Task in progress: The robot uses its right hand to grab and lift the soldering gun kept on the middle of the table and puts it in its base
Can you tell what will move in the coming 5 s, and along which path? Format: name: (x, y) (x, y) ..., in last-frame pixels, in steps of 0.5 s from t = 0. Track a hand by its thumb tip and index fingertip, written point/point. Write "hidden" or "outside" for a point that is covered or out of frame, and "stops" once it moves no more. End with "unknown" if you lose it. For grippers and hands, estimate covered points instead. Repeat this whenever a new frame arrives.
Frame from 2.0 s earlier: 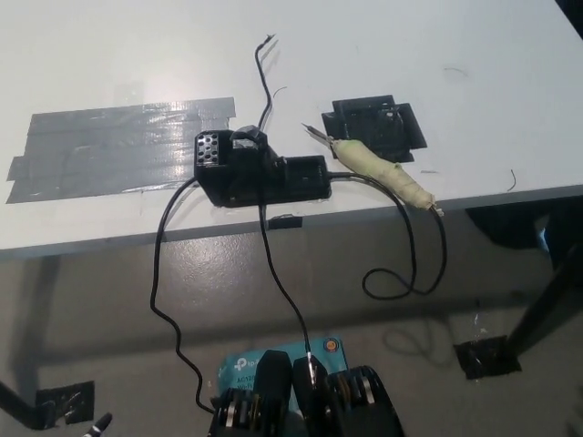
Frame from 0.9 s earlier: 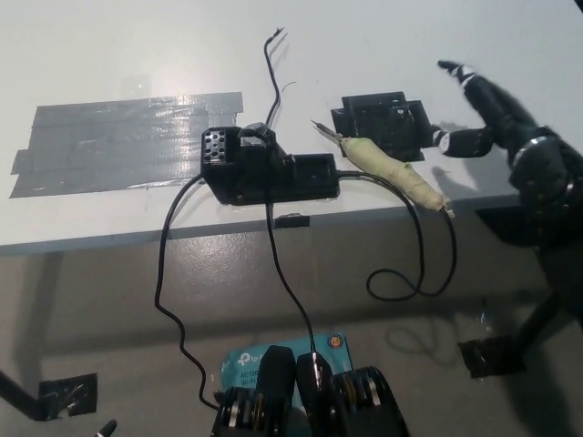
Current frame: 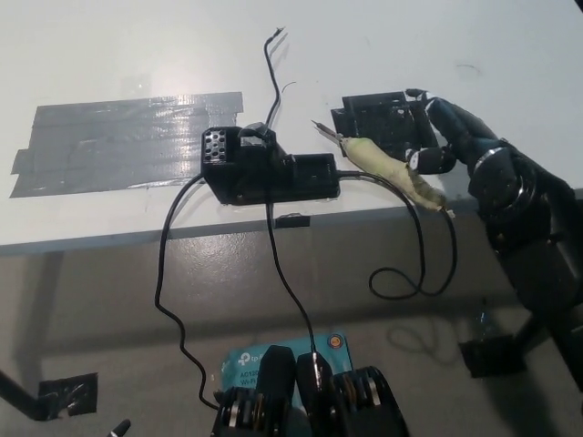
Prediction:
soldering iron with tape-wrapped handle: (388, 170) (388, 170) (388, 170) (388, 170) (384, 162) (384, 164) (383, 164) (380, 161) (378, 161) (380, 161) (379, 156)
right robot hand: (406, 149)/(406, 92) (400, 163)/(399, 108) (400, 174)/(398, 112) (400, 197)/(408, 147) (419, 178)/(423, 127) (410, 185)/(418, 140) (410, 189)/(415, 147) (410, 183)/(411, 142) (408, 188)/(409, 145) (410, 192)/(407, 151) (406, 183)/(405, 146)
left robot hand: (128, 422)/(117, 435) (132, 414)/(119, 435) (133, 414)/(120, 435) (137, 412)/(124, 435) (140, 414)/(128, 435) (145, 412)/(131, 435) (150, 411)/(138, 435) (161, 403)/(149, 435) (177, 396)/(166, 434) (192, 391)/(181, 432) (212, 392)/(200, 432)

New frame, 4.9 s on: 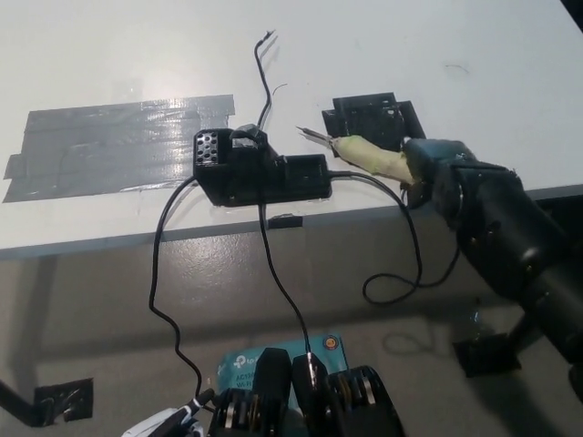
soldering iron with tape-wrapped handle: (375, 159) (394, 141) (401, 150) (422, 118) (411, 96) (382, 103) (365, 111) (352, 118) (352, 121) (351, 122) (343, 133)
right robot hand: (404, 187)/(404, 148) (414, 170)/(412, 137) (431, 179)/(425, 143) (452, 155)/(448, 114) (448, 133)/(438, 89) (429, 135)/(408, 90) (416, 138)/(389, 93) (405, 136)/(373, 96) (405, 137)/(372, 98) (405, 139)/(371, 100) (396, 152)/(367, 115)
left robot hand: (211, 392)/(200, 432) (217, 392)/(204, 432) (221, 394)/(203, 433) (209, 396)/(194, 434) (201, 396)/(187, 434) (197, 395)/(184, 434) (196, 395)/(183, 434) (197, 393)/(185, 433) (201, 395)/(188, 434) (204, 398)/(191, 435) (206, 399)/(193, 435)

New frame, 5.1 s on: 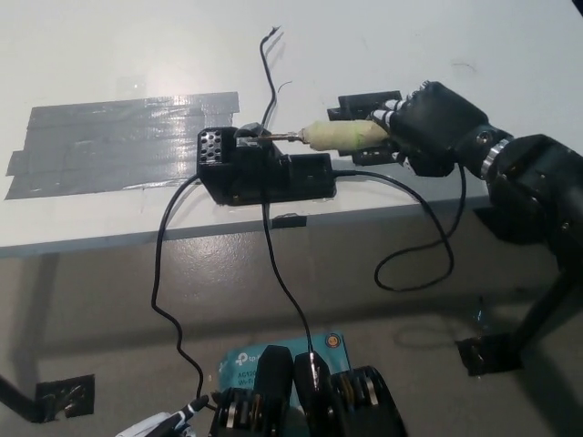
soldering iron with tape-wrapped handle: (342, 136) (307, 145) (311, 119) (319, 103) (348, 118) (352, 122) (344, 124) (329, 127) (320, 123) (308, 122) (306, 122)
right robot hand: (394, 155)/(366, 118) (356, 153)/(329, 117) (367, 133)/(335, 96) (377, 119)/(345, 81) (400, 135)/(371, 96) (403, 139)/(375, 101) (394, 141)/(367, 104) (379, 144)/(353, 107) (371, 135)/(342, 99) (358, 134)/(328, 98) (356, 134)/(326, 98)
left robot hand: (207, 399)/(193, 435) (208, 401)/(193, 435) (207, 410)/(190, 435) (206, 411)/(189, 435) (206, 410)/(190, 435) (208, 409)/(191, 435) (208, 406)/(192, 435) (210, 400)/(195, 435) (213, 398)/(196, 435) (216, 396)/(198, 435) (216, 394)/(200, 432)

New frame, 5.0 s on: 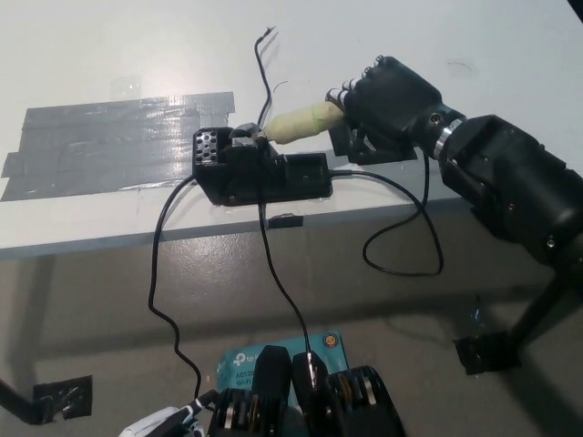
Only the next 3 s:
soldering iron with tape-wrapped handle: (306, 122) (290, 114) (288, 117) (303, 112) (312, 110) (314, 110) (299, 113)
right robot hand: (356, 134)/(326, 98) (336, 118)/(303, 86) (334, 121)/(302, 89) (315, 133)/(266, 82) (309, 127)/(239, 59) (407, 240)/(363, 166) outside
left robot hand: (216, 394)/(200, 432) (216, 394)/(202, 432) (216, 394)/(202, 432) (219, 395)/(201, 434) (212, 402)/(194, 435) (210, 410)/(192, 435) (204, 417)/(187, 435)

